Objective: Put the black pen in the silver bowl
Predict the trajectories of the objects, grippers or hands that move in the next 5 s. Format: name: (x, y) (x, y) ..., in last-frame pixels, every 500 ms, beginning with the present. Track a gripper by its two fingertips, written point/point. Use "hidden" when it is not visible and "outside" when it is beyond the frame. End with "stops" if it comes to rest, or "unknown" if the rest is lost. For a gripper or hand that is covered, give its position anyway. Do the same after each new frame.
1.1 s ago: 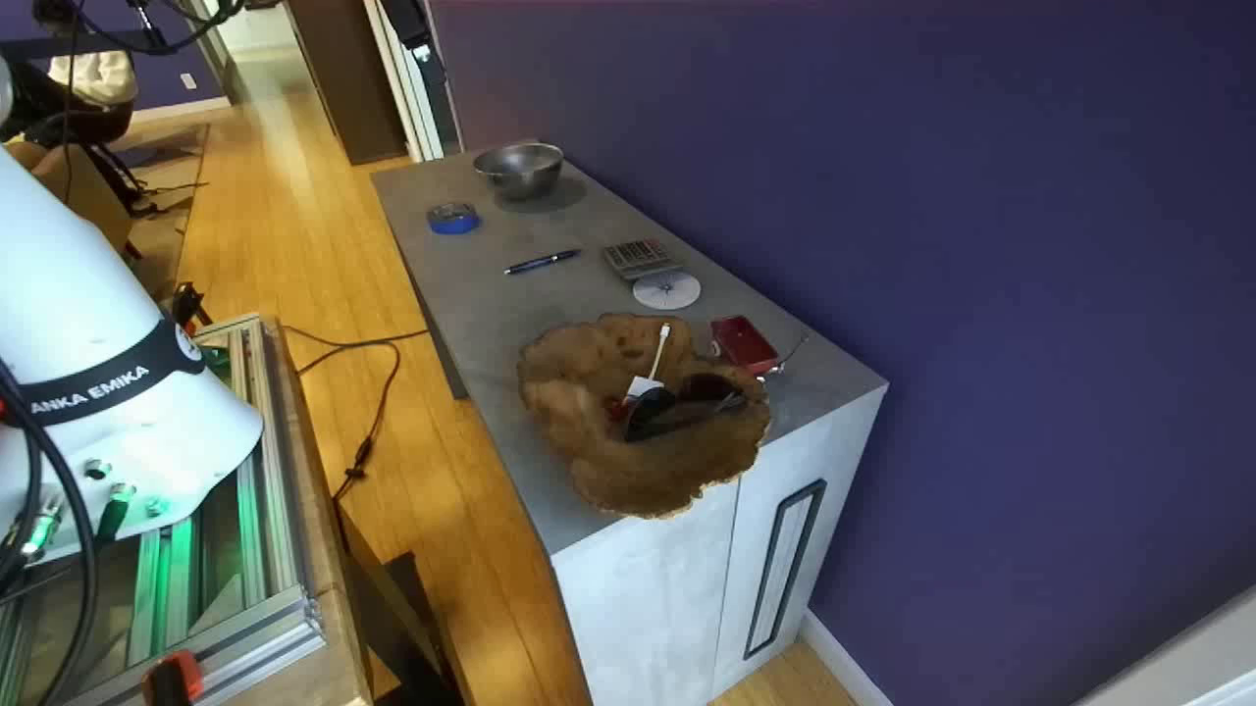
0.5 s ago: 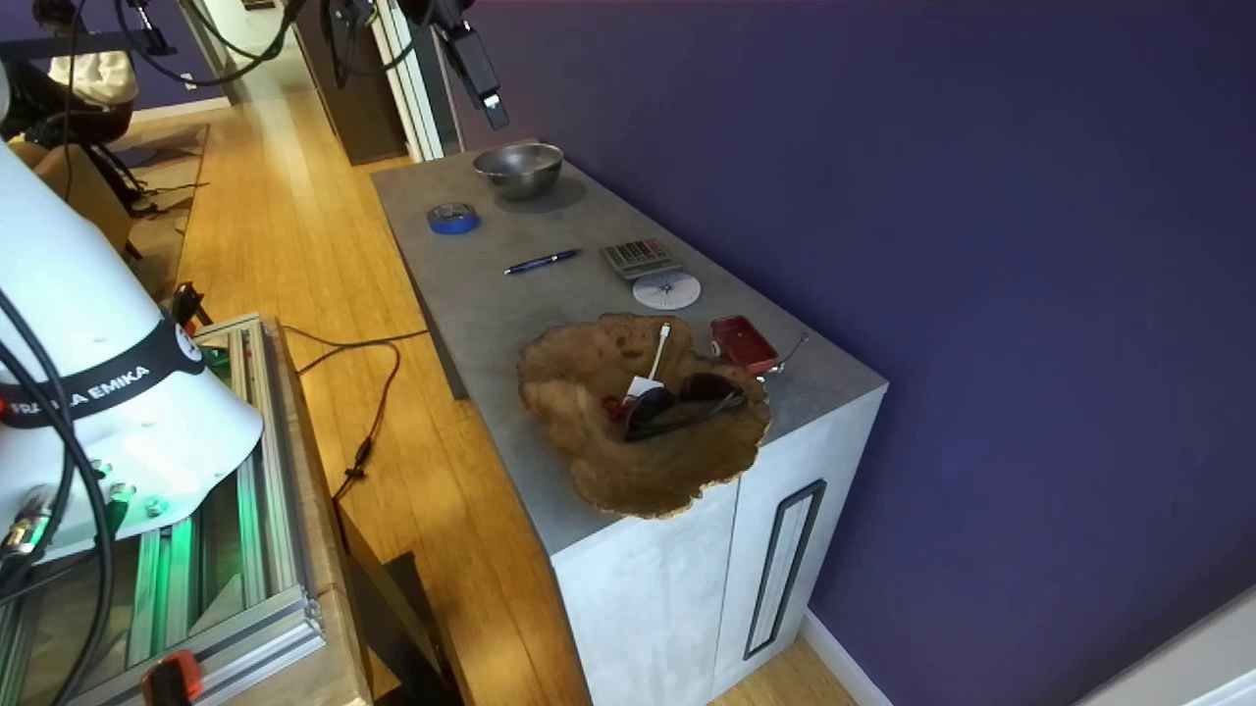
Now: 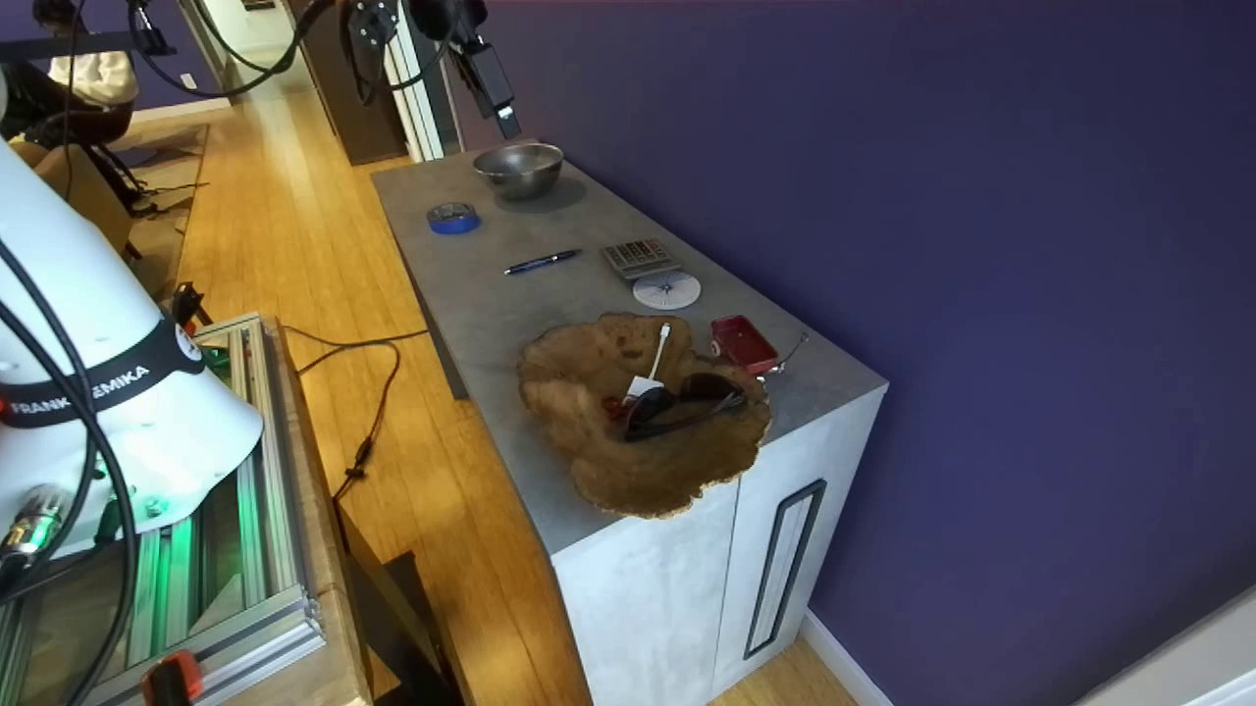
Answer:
black pen: (542, 261) (542, 261) (542, 261) (542, 261) (542, 261) (542, 261) (542, 261) (542, 261) (542, 261) (537, 243) (524, 191)
gripper: (514, 135)/(493, 116) (563, 189)/(533, 165) (578, 199)/(547, 173) (524, 228)/(511, 200) (501, 234)/(492, 208) (519, 242)/(509, 223) (522, 240)/(512, 221) (519, 242)/(510, 219) (532, 263)/(519, 240) (543, 267)/(535, 256) (541, 261)/(539, 258)

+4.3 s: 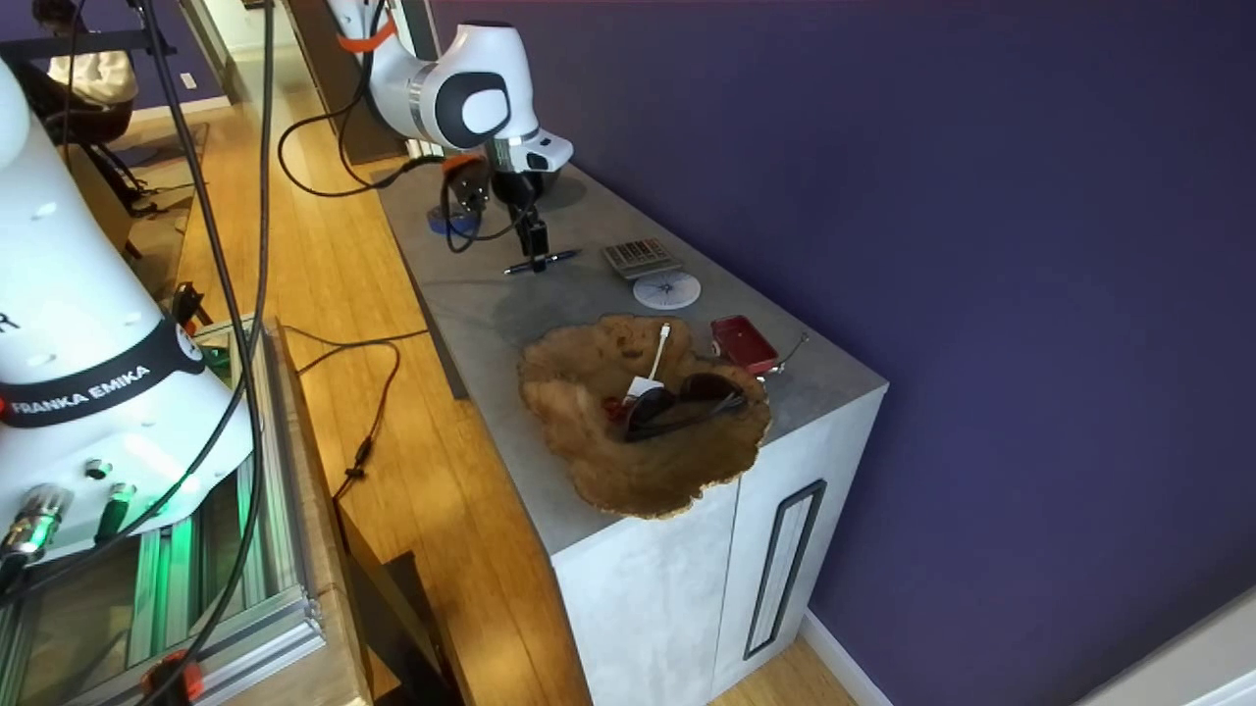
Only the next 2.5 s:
black pen: (542, 261) (529, 208) (515, 156) (499, 122) (513, 142) (520, 153)
gripper: (540, 270)/(529, 254) (541, 263)/(538, 260) (541, 209)/(538, 206) (461, 102)/(457, 99) (496, 136)/(492, 134) (528, 160)/(514, 153)

